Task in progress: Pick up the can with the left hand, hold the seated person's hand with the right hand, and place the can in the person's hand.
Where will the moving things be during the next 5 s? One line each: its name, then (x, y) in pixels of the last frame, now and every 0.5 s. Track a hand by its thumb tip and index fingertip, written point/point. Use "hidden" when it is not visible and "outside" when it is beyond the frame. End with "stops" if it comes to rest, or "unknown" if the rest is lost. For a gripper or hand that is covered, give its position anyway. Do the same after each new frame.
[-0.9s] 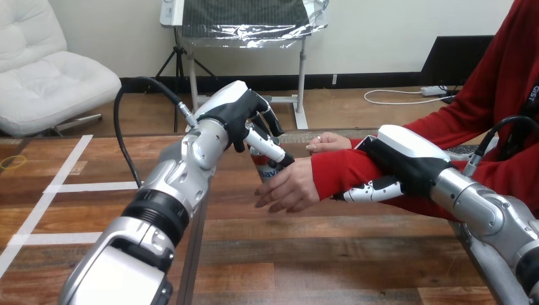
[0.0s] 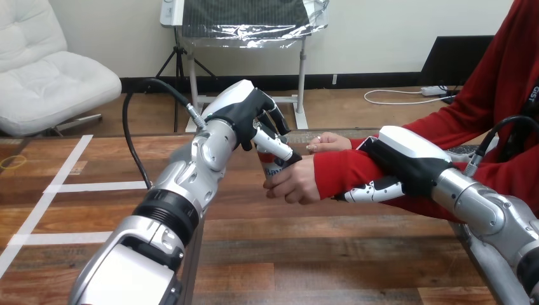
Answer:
red and white can: (273, 163) (278, 161) (282, 158) (285, 154) (286, 153) (285, 152) (283, 151) (279, 147) (280, 139) (282, 135) (282, 145)
left robot hand: (299, 160)/(287, 132) (306, 157)/(294, 128) (313, 152)/(301, 124) (318, 148)/(305, 119) (320, 144)/(307, 115) (323, 139)/(312, 111) (330, 126)/(317, 95) (338, 98)/(316, 67) (320, 77)/(298, 58) (286, 75)/(270, 66) (263, 85)/(253, 81)
right robot hand: (333, 197)/(352, 154) (334, 197)/(353, 154) (335, 195)/(355, 152) (335, 194)/(356, 151) (335, 194)/(357, 150) (335, 193)/(356, 149) (334, 191)/(355, 149) (331, 188)/(353, 147) (329, 181)/(352, 144) (328, 176)/(348, 141) (329, 178)/(341, 145)
human hand on the left: (285, 163)/(264, 185) (288, 160)/(264, 181) (291, 157)/(263, 175) (294, 153)/(263, 170) (296, 151)/(264, 167) (297, 149)/(263, 166) (297, 147)/(261, 166) (294, 145)/(258, 163) (292, 139)/(257, 154) (294, 136)/(259, 150) (295, 145)/(261, 161)

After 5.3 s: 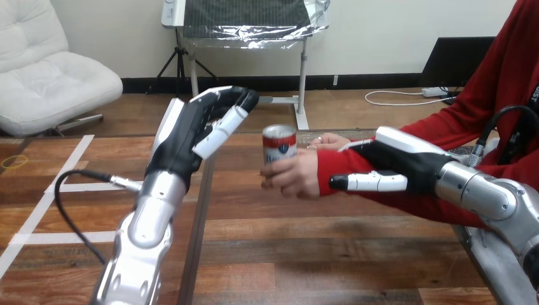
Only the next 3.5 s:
red and white can: (280, 153) (278, 157) (277, 161) (279, 169) (284, 180) (290, 187) (304, 187) (316, 190)
left robot hand: (254, 94)/(251, 92) (238, 91)/(234, 88) (221, 88)/(218, 85) (212, 96)/(210, 94) (207, 112)/(208, 112) (205, 124)/(209, 125) (201, 127)/(208, 128) (184, 139)/(197, 133)
right robot hand: (329, 182)/(337, 152) (328, 182)/(328, 148) (326, 181)/(319, 145) (327, 179)/(316, 137) (328, 174)/(319, 126) (333, 160)/(322, 104) (347, 139)/(327, 71) (381, 140)/(337, 47)
human hand on the left: (294, 152)/(261, 172) (293, 154)/(260, 177) (291, 157)/(260, 182) (292, 162)/(264, 190) (295, 170)/(272, 201) (300, 174)/(279, 208) (314, 175)/(290, 206) (330, 179)/(300, 207)

